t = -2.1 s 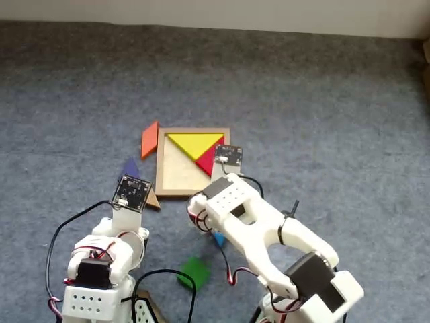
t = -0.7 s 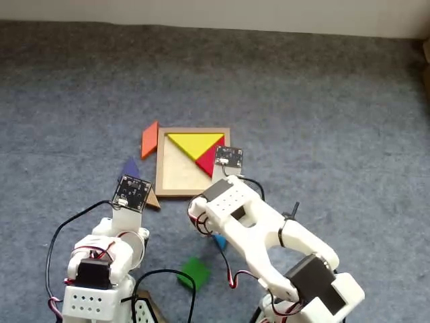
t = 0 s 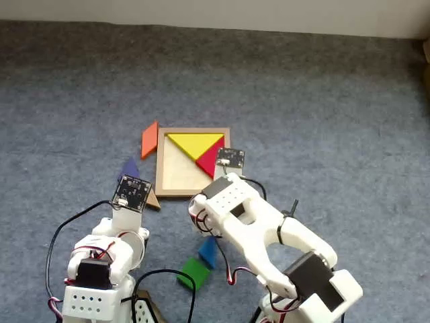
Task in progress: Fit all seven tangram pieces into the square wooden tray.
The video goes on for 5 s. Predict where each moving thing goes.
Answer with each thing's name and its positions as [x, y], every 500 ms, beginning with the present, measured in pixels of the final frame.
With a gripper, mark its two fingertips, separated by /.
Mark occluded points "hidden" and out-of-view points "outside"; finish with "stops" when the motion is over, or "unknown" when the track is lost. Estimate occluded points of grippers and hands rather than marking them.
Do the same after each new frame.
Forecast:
small blue triangle: [209, 252] [208, 254] [207, 255] [207, 255] hidden hidden hidden hidden [196, 242] stops
right gripper: [212, 233]/[229, 235] [199, 233]/[219, 233] [198, 235]/[219, 233] [203, 248]/[226, 245] [196, 262]/[218, 257] [193, 264]/[213, 259] [196, 265]/[214, 259] [199, 266]/[216, 259] [199, 253]/[219, 244] [218, 233]/[240, 225] [209, 242]/[231, 235]

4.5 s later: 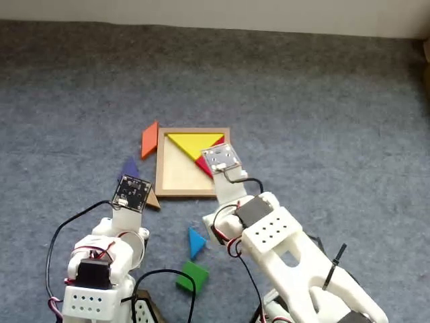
small blue triangle: [196, 242] [196, 242] [196, 242] hidden hidden hidden hidden [202, 199] hidden hidden hidden
right gripper: [218, 233]/[240, 225] [209, 242]/[231, 235] [200, 250]/[223, 244] [192, 249]/[216, 244] [186, 250]/[209, 245] [190, 246]/[205, 242] [198, 232]/[212, 226] [200, 208]/[211, 199] [205, 201]/[212, 188] [209, 193]/[212, 180] [211, 193]/[213, 177]

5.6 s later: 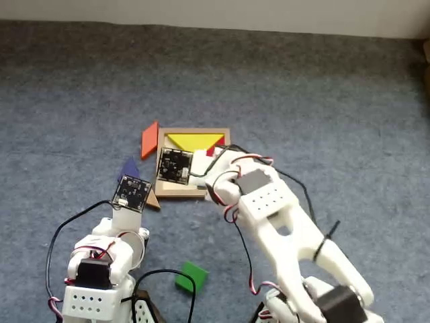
green square: [191, 278] [191, 278] [191, 278] [191, 278] [191, 278] [191, 278] [191, 278] [191, 279] [184, 275] [184, 255] [186, 241]
left gripper: [121, 225]/[130, 227] [121, 225]/[130, 227] [121, 225]/[130, 227] [120, 223]/[130, 226] [111, 209]/[124, 217] [115, 205]/[138, 222] [159, 237]/[196, 260] [178, 265]/[208, 288] [174, 266]/[197, 287] [175, 245]/[196, 260] [175, 228]/[198, 243]
right gripper: [212, 191]/[215, 171] [248, 202]/[265, 191] [272, 207]/[295, 204] [278, 198]/[304, 200] [279, 197]/[306, 202] [279, 200]/[306, 205] [279, 200]/[306, 205] [278, 203]/[305, 208] stops

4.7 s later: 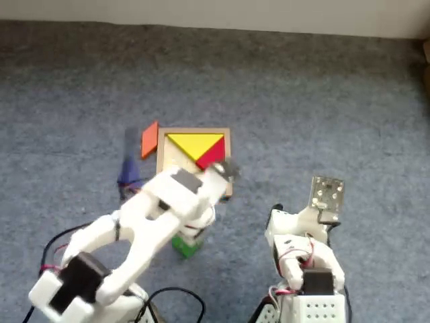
green square: [187, 243] [186, 239] [185, 236] [185, 236] [185, 236] hidden [190, 231] [190, 230] hidden [201, 225] [203, 221]
left gripper: [177, 233]/[198, 246] [173, 225]/[198, 241] [168, 216]/[198, 236] [164, 232]/[191, 247] [164, 235]/[189, 249] [172, 235]/[193, 250] [174, 227]/[193, 240] [175, 225]/[198, 241] [176, 233]/[200, 250] [187, 225]/[207, 239] [192, 217]/[211, 230]

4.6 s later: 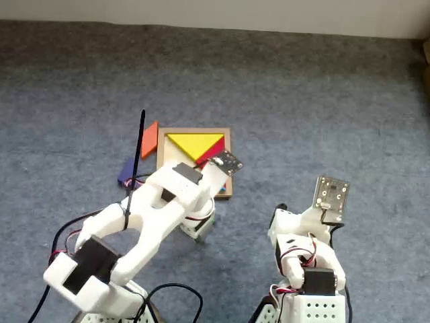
green square: [201, 225] [204, 220] [207, 215] [210, 209] [202, 195] [194, 180] [191, 174] stops
small brown triangle: hidden hidden hidden hidden hidden [150, 197] [150, 197] [150, 197] [149, 198] [147, 201] [142, 204]
left gripper: [189, 223]/[208, 236] [193, 216]/[212, 229] [197, 209]/[215, 222] [200, 203]/[218, 215] [191, 188]/[213, 202] [182, 173]/[208, 188] [167, 173]/[194, 188] [149, 183]/[175, 198] [133, 190]/[159, 205] [136, 189]/[157, 202] [137, 186]/[156, 198]

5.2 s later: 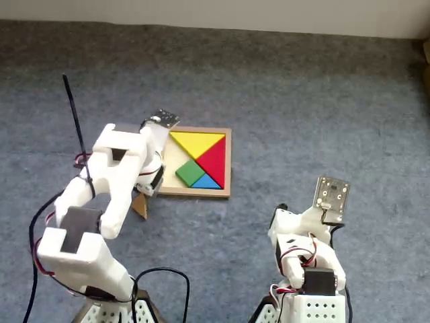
left gripper: [136, 184]/[155, 196] [131, 196]/[150, 207] [125, 208]/[146, 217] [127, 210]/[150, 219] [132, 205]/[155, 213] [134, 198]/[156, 206] [136, 196]/[150, 203] [136, 176]/[150, 182] [154, 163]/[168, 167] [168, 155]/[183, 158] [176, 154]/[191, 155]

